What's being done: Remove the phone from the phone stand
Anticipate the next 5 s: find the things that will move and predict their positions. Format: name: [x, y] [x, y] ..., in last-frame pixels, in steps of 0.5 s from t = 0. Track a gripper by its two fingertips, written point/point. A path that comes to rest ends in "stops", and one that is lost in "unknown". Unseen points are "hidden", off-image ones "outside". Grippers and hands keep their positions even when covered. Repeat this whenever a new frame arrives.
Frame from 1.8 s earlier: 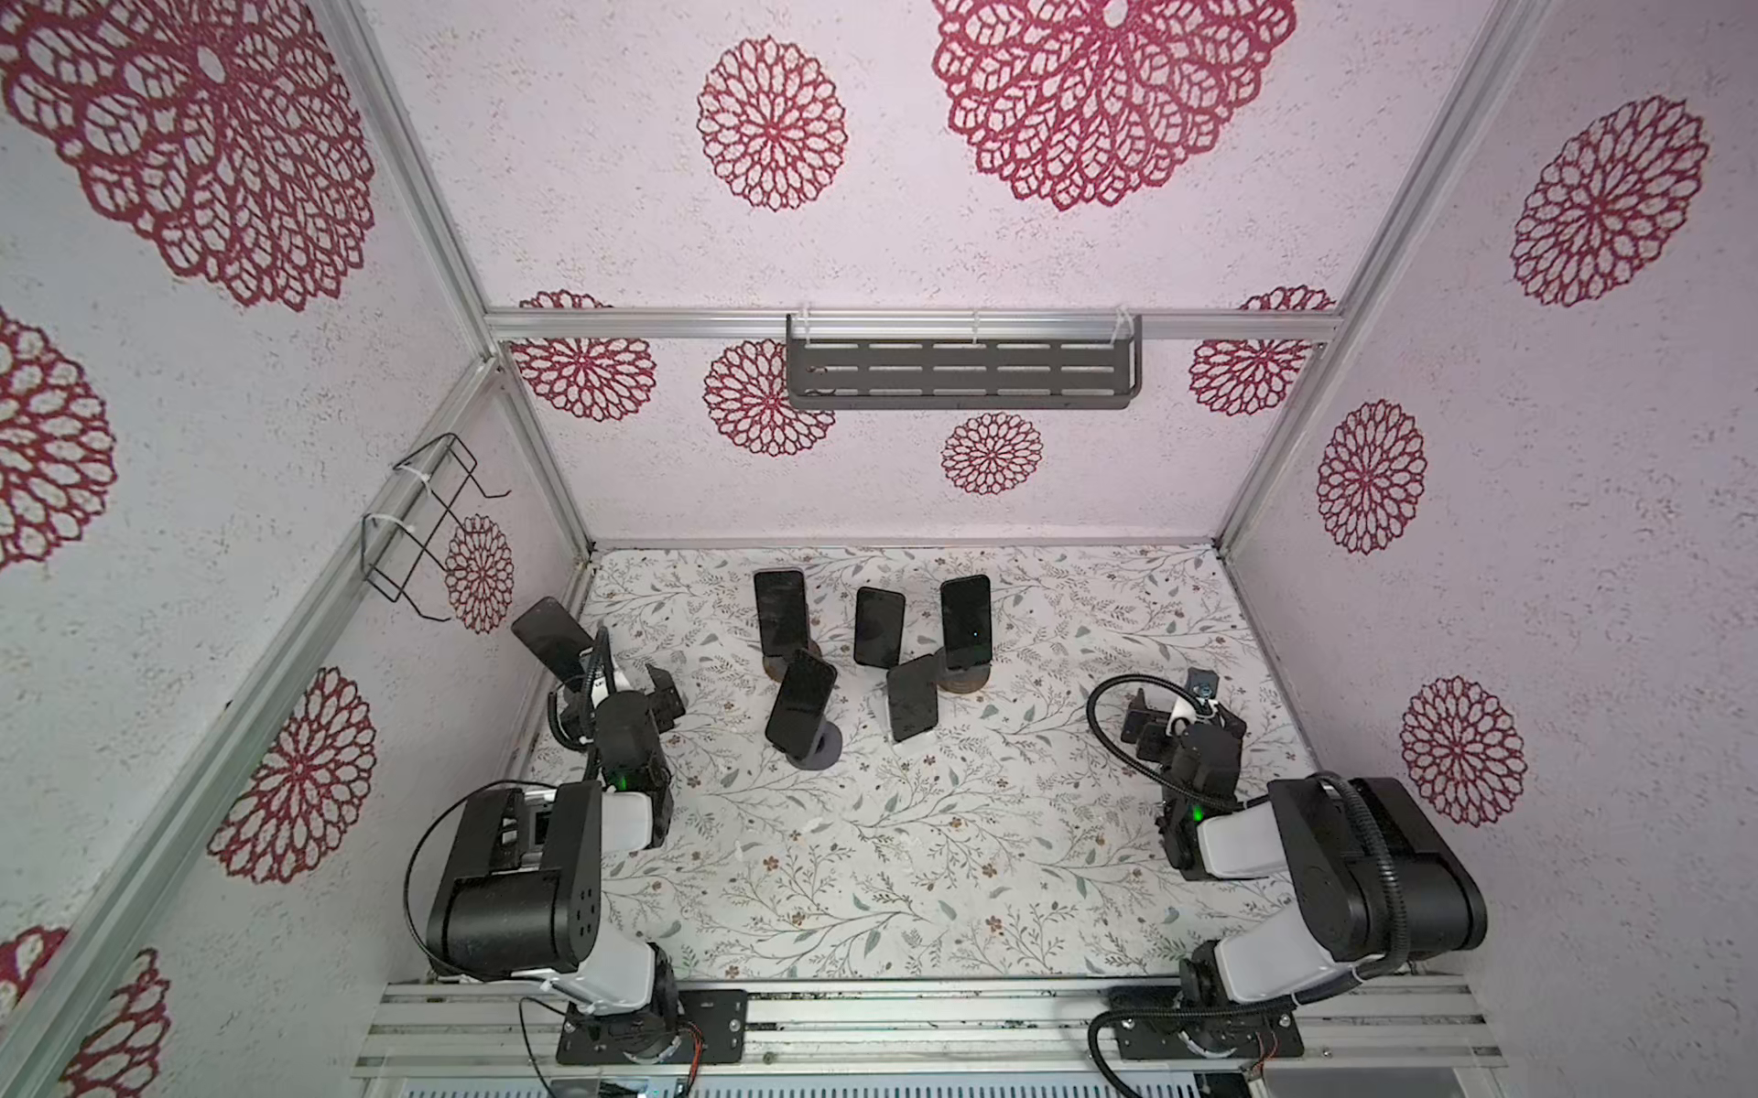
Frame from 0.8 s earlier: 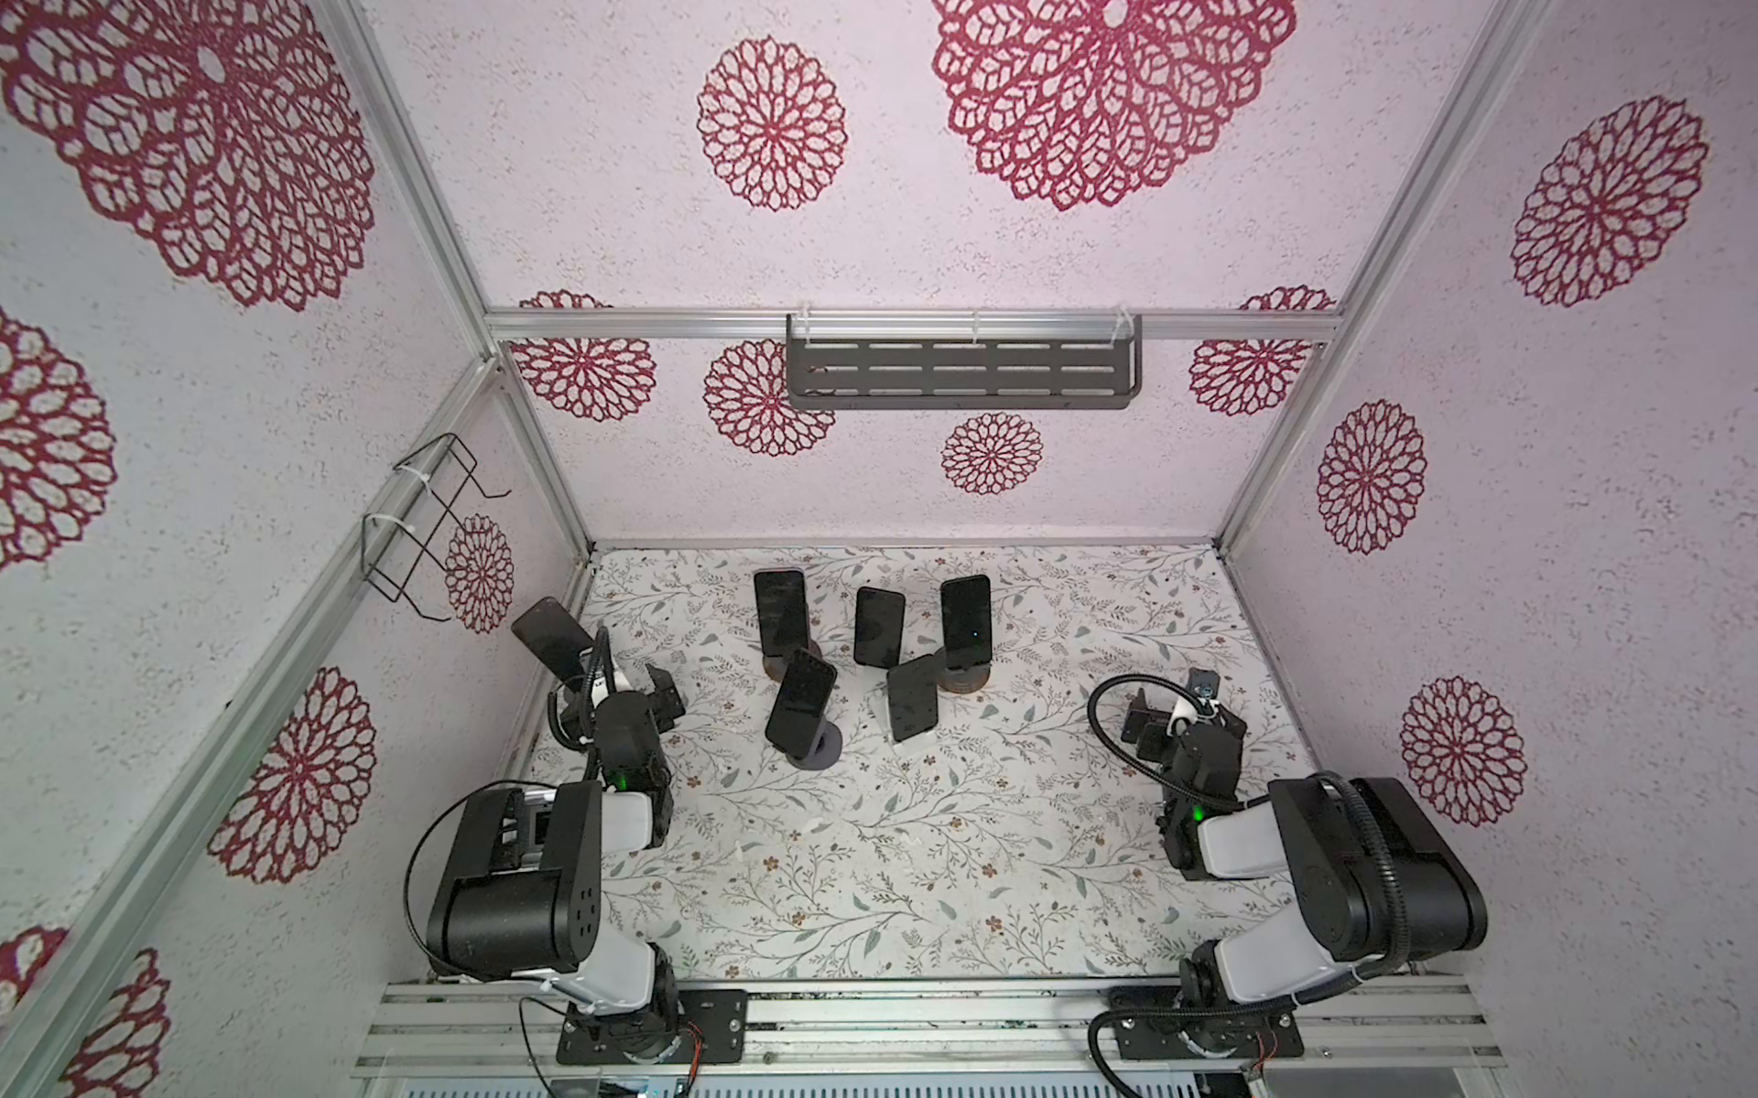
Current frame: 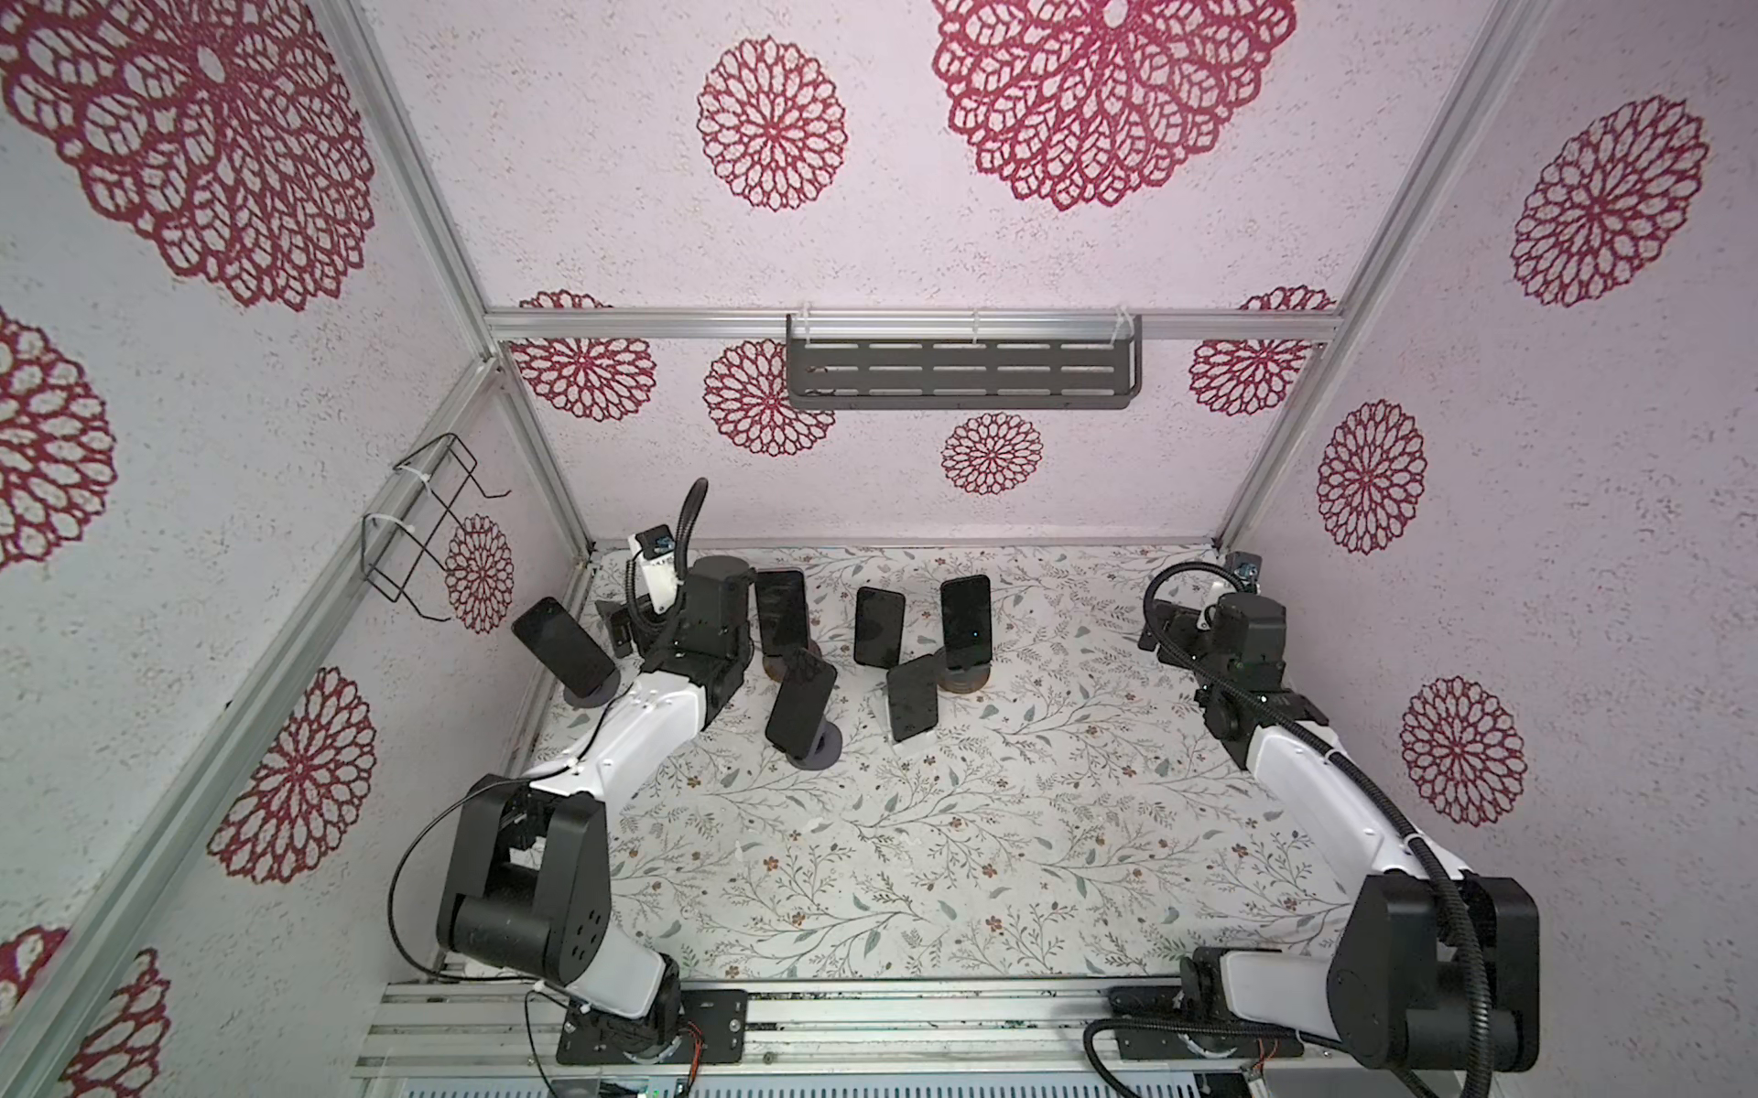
black smartphone: [563, 645] [563, 645] [563, 645] [563, 645] [563, 645] [559, 643] [556, 640] [558, 640] [554, 634] [611, 636] [684, 642]
robot's left gripper: [596, 608]/[663, 578] [542, 661]/[596, 621] [520, 682]/[569, 636] [525, 660]/[580, 621] [520, 647]/[575, 609] [519, 652]/[571, 610] [527, 668]/[578, 624] [542, 674]/[580, 643] [540, 669]/[579, 638] [561, 643]/[607, 611] [655, 640]/[711, 617]
robot's right gripper: [1156, 606]/[1229, 623] [1147, 617]/[1221, 633] [1141, 624]/[1213, 640] [1141, 624]/[1213, 640] [1145, 625]/[1218, 641] [1147, 626]/[1221, 642] [1150, 628]/[1225, 643] [1150, 627]/[1224, 643] [1150, 627]/[1224, 643] [1135, 637]/[1206, 652] [1054, 674]/[1106, 671]

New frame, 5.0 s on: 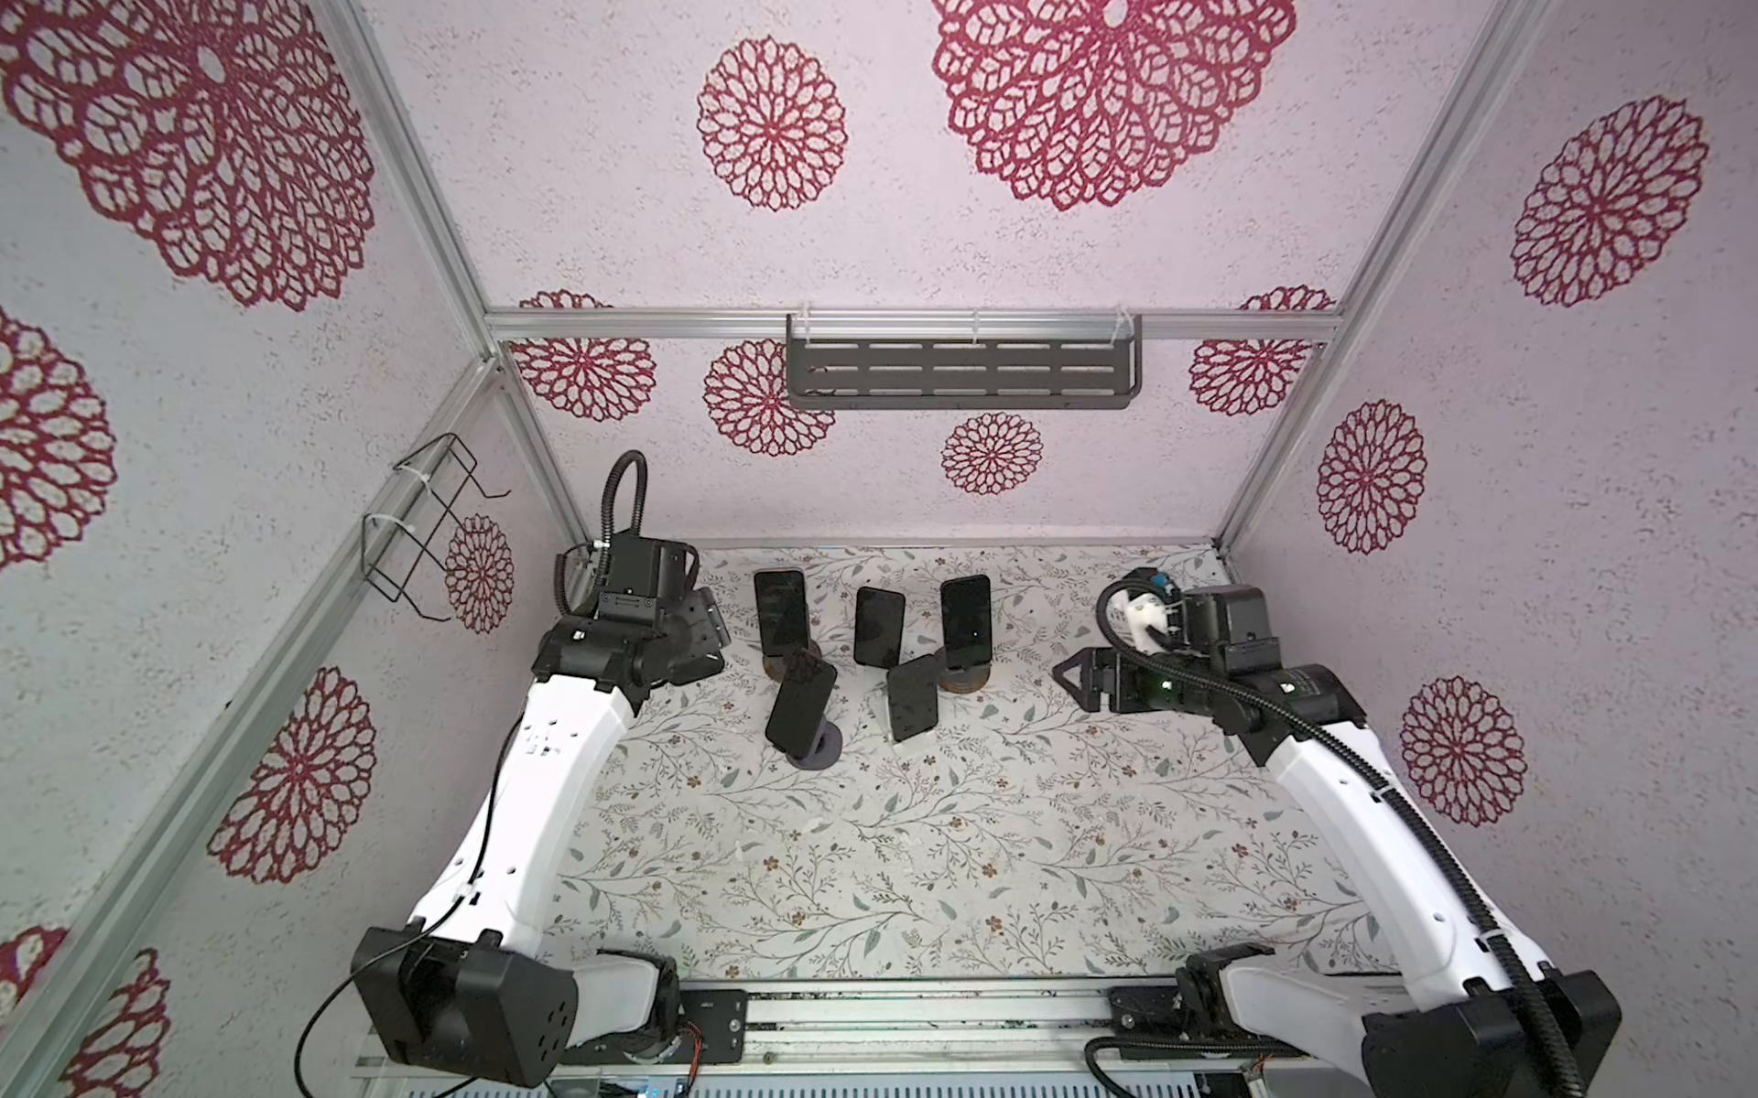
black smartphone: [684, 642] [832, 662] [865, 670] [871, 664] [875, 664] [898, 662] [933, 659] [955, 653] [937, 643] stops
robot's left gripper: [655, 640]/[711, 617] [820, 681]/[868, 661] [854, 684]/[902, 664] [858, 677]/[904, 653] [859, 676]/[904, 649] [867, 676]/[915, 644] [872, 670]/[918, 637] [918, 641]/[946, 621] [929, 624]/[936, 618] stops
robot's right gripper: [1053, 674]/[1106, 671] [929, 743]/[964, 733] [891, 707]/[914, 703] [885, 687]/[895, 687] [888, 683]/[894, 683] [907, 687]/[912, 687] [964, 700]/[968, 700] [977, 687]/[979, 688] [966, 670]/[966, 672] [978, 662]/[985, 677] [961, 650]/[1014, 654]

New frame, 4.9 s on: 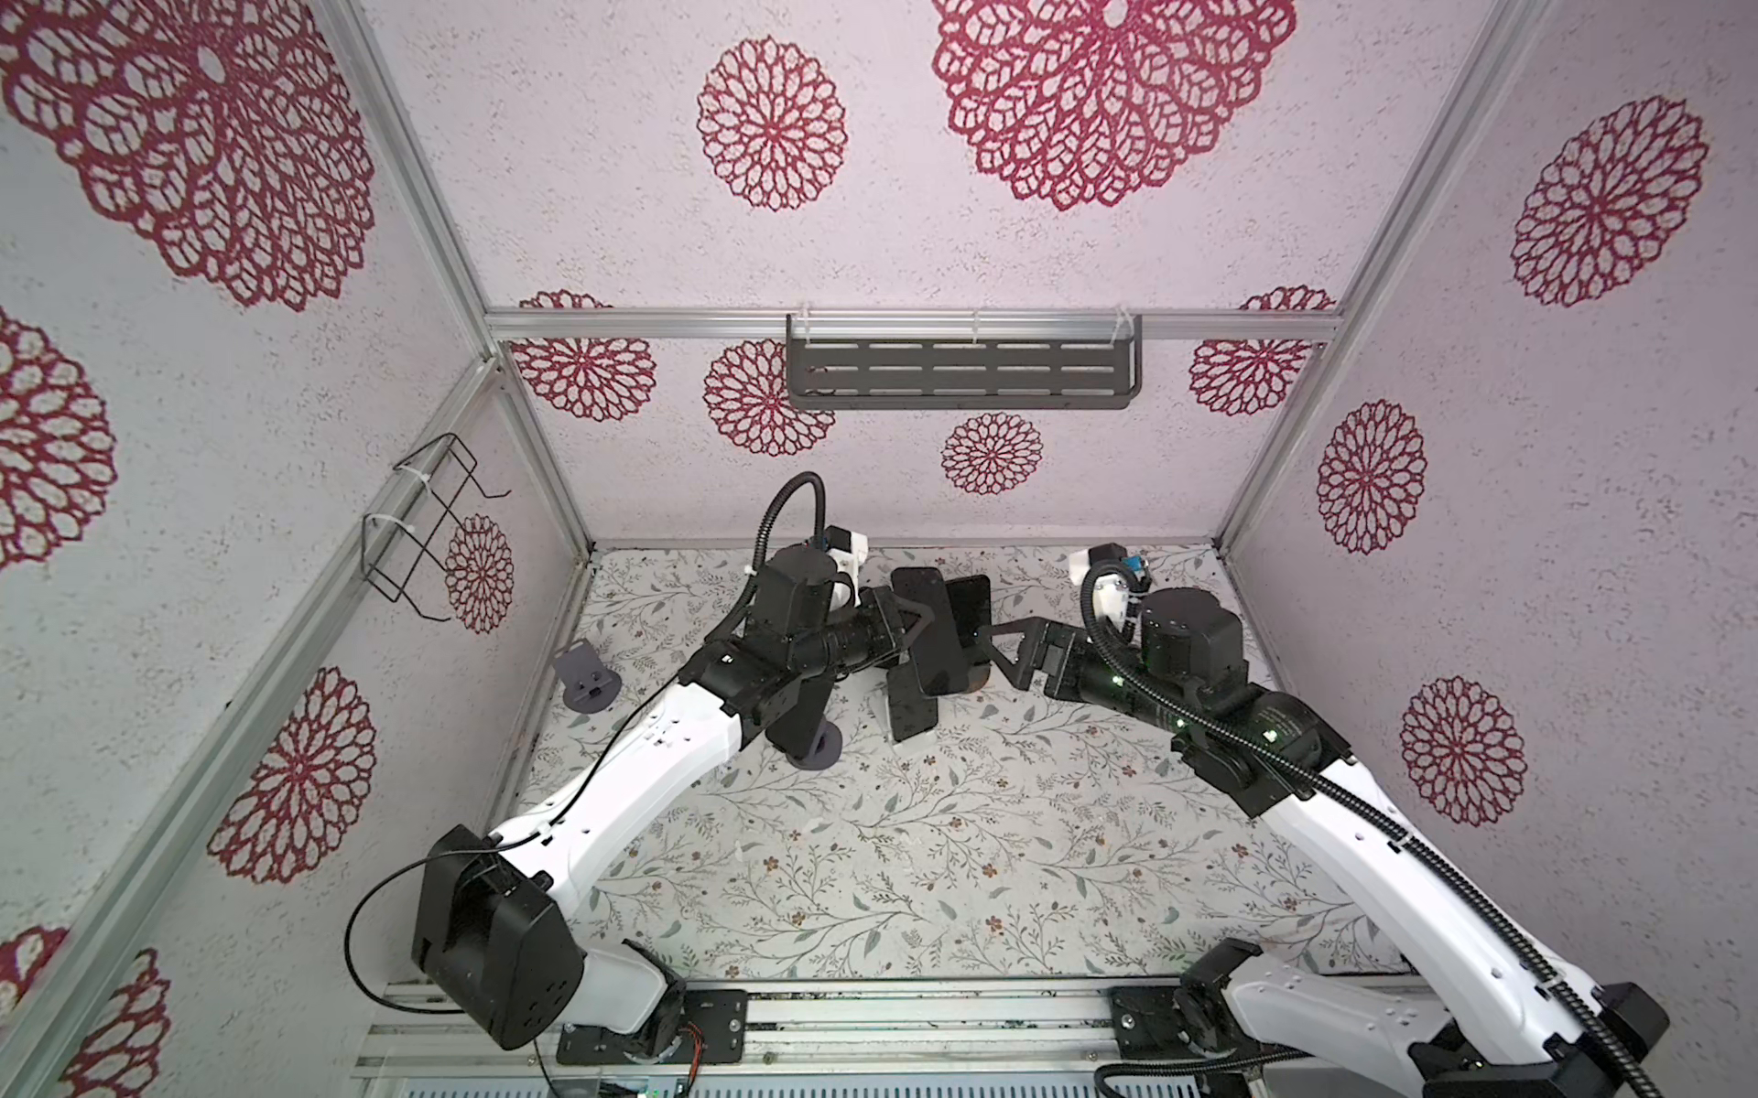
black smartphone: [928, 631] [935, 642] [939, 651] [944, 651] [972, 663] [1027, 715] [1092, 795] [1112, 814] stops
robot's left gripper: [926, 617]/[931, 614] [938, 636]/[943, 634] [943, 639]/[948, 637] [948, 634]/[953, 633] [948, 639]/[968, 631] [945, 635]/[983, 623] [909, 613]/[946, 603] [874, 603]/[911, 593] [866, 601]/[902, 591] stops
robot's right gripper: [977, 636]/[1023, 645] [928, 692]/[984, 686] [923, 676]/[968, 675] [919, 674]/[967, 678] [932, 681]/[979, 684] [1005, 734]/[1059, 734] [1069, 839]/[1125, 841] [1090, 833]/[1144, 840] stops

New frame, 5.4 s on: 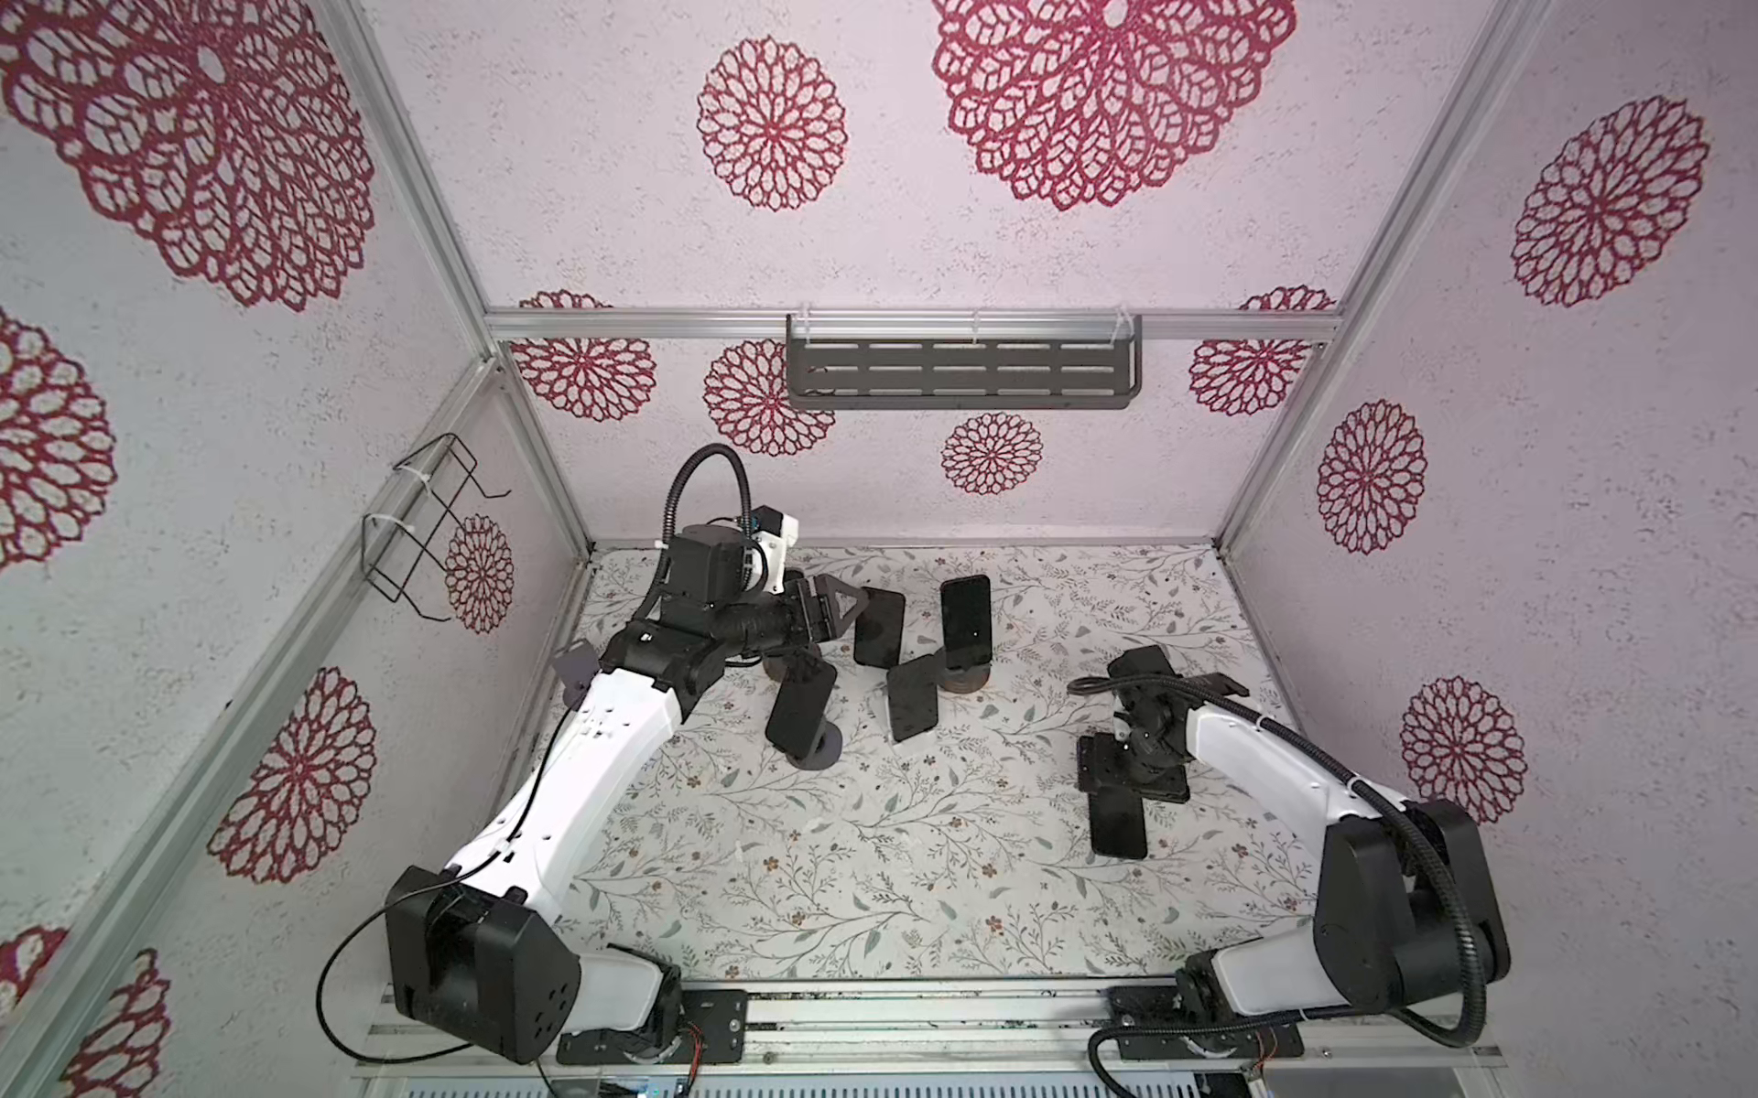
black smartphone with purple edge: [780, 612] [780, 612] [780, 612] [782, 611] [787, 604] [809, 578] [833, 563] [861, 591] [890, 620] [913, 617] [934, 593]
robot's left gripper: [823, 608]/[864, 598] [742, 601]/[809, 592] [740, 587]/[804, 582] [748, 578]/[811, 577] [757, 584]/[805, 583] [754, 550]/[803, 548] [839, 542]/[886, 540] [879, 596]/[920, 587] [886, 593]/[924, 582] [859, 568]/[884, 557] [897, 575]/[906, 566]
robot's right gripper: [1081, 786]/[1143, 793] [1060, 705]/[1119, 721] [1060, 714]/[1118, 730] [1055, 709]/[1113, 723] [1055, 712]/[1112, 726] [1052, 707]/[1107, 719] [929, 638]/[970, 624] [906, 628]/[933, 620] [904, 632]/[909, 631] [959, 612]/[962, 613] [943, 599]/[945, 600]

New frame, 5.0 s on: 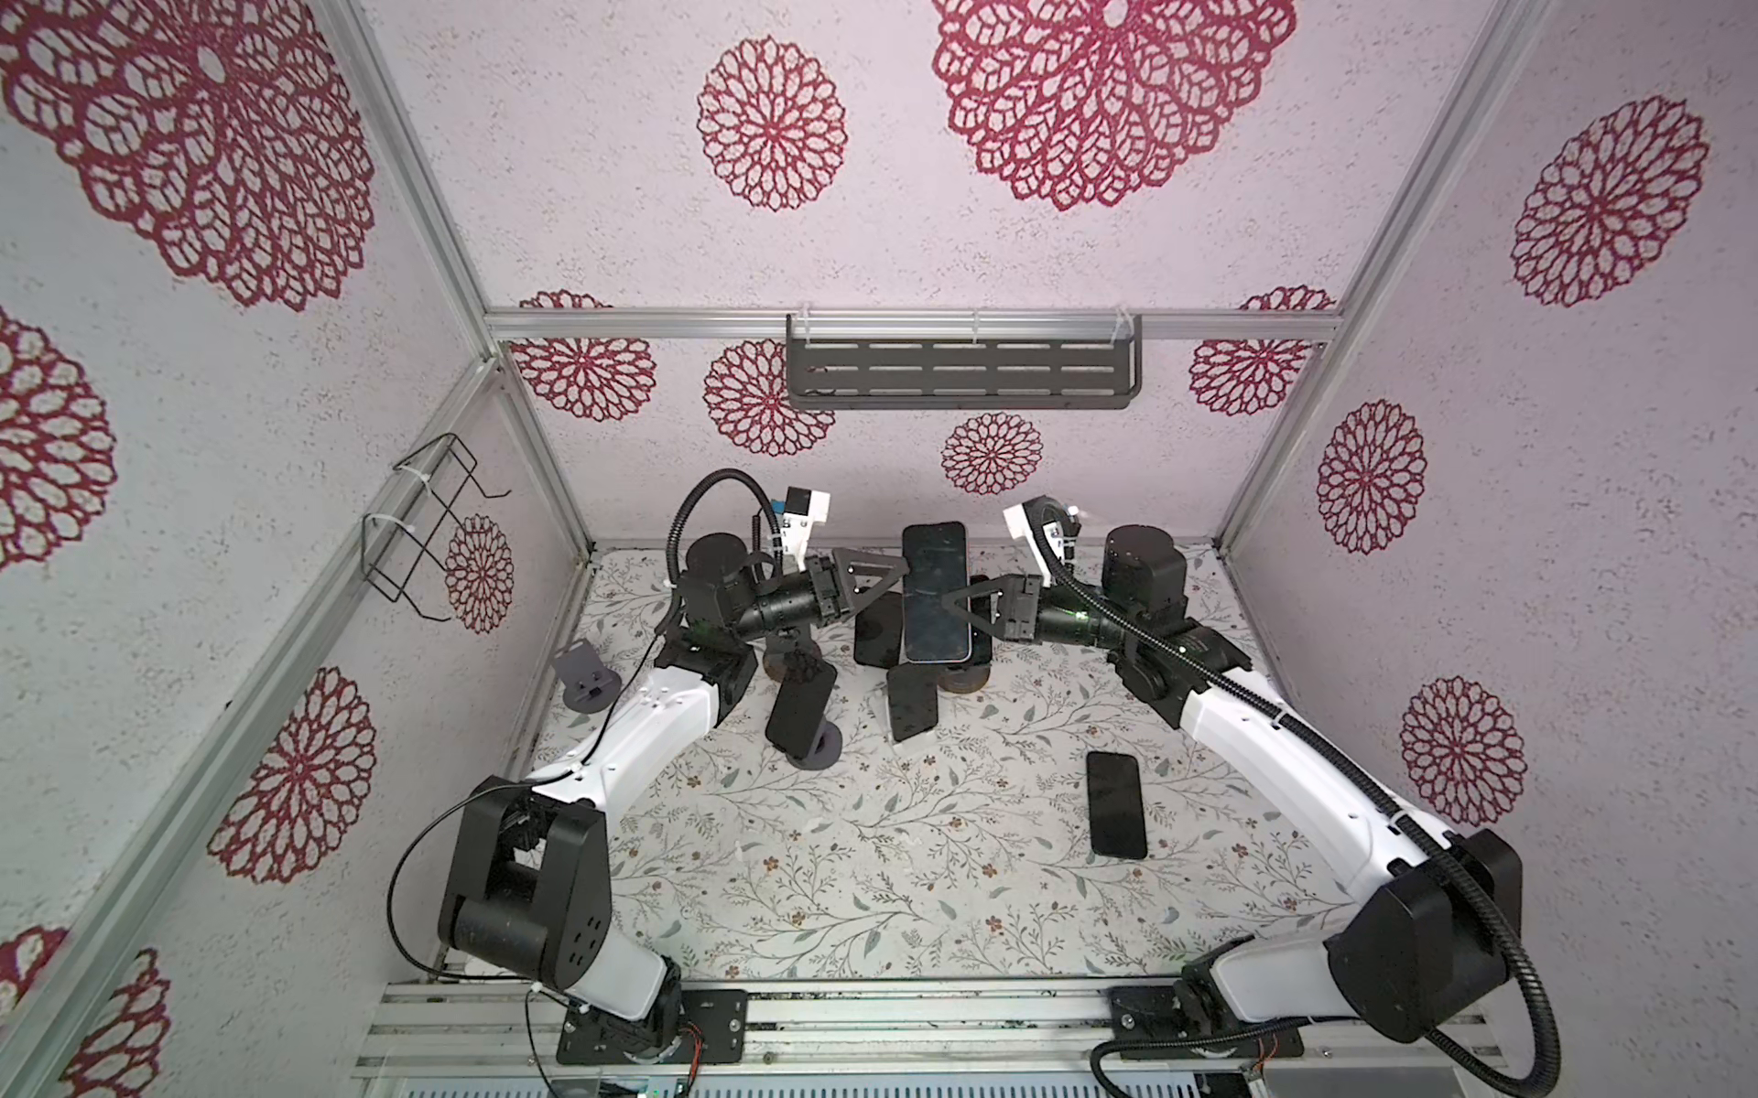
black smartphone with purple edge: [934, 593] [930, 598] [947, 608] [964, 618] [1009, 706] [1033, 766] [1045, 797] stops
robot's left gripper: [897, 575]/[906, 566] [919, 578]/[920, 575] [918, 581]/[920, 579] [960, 600]/[964, 598] [1021, 680]/[1029, 680] [1028, 744]/[1035, 743] [1041, 781]/[1048, 780] [1052, 787]/[1058, 785] [1055, 783]/[1062, 781] [1056, 782]/[1062, 779] [1040, 789]/[1073, 776]
robot's right gripper: [943, 599]/[945, 600] [932, 602]/[932, 603] [941, 596]/[947, 602] [1038, 609]/[1057, 625] [1154, 737]/[1188, 751] [1173, 789]/[1179, 791] [1176, 791]/[1186, 795] [1160, 786]/[1164, 788] [1142, 787]/[1147, 789] stops

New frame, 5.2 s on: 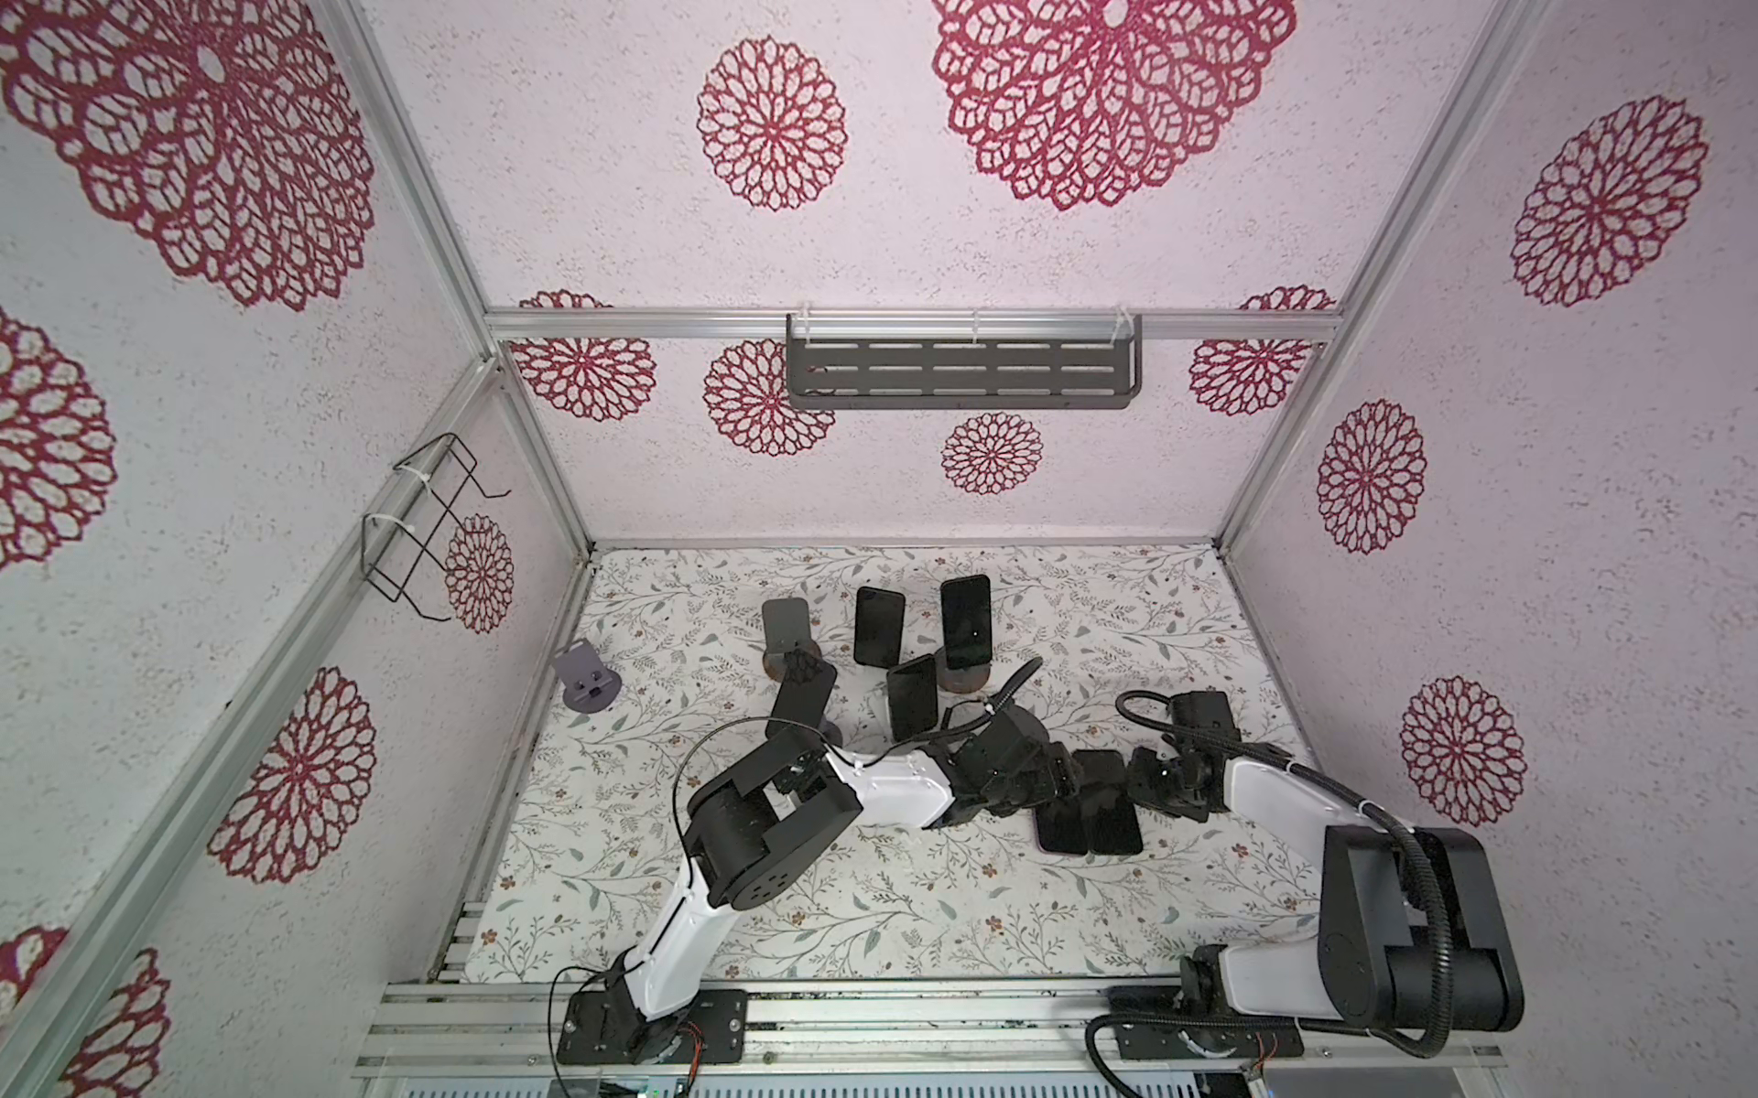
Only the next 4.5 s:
black smartphone: [799, 703] [799, 703] [799, 703] [799, 703] [799, 703] [799, 703] [799, 700] [828, 703] [886, 724] [901, 730]
robot's left gripper: [1033, 788]/[1079, 772] [1008, 790]/[1065, 780] [980, 729]/[1047, 739] [777, 662]/[847, 683] [774, 677]/[833, 702] [785, 662]/[842, 687] [788, 666]/[832, 685] [780, 630]/[832, 631] [870, 702]/[919, 692] [878, 695]/[926, 682]
robot's right gripper: [1132, 790]/[1140, 793] [1130, 784]/[1145, 790] [1135, 776]/[1154, 784] [1123, 773]/[1153, 786] [1119, 783]/[1164, 799] [1123, 785]/[1168, 802] [1125, 786]/[1170, 802] [1099, 748]/[1133, 759] [946, 740]/[964, 735] [908, 729]/[918, 727]

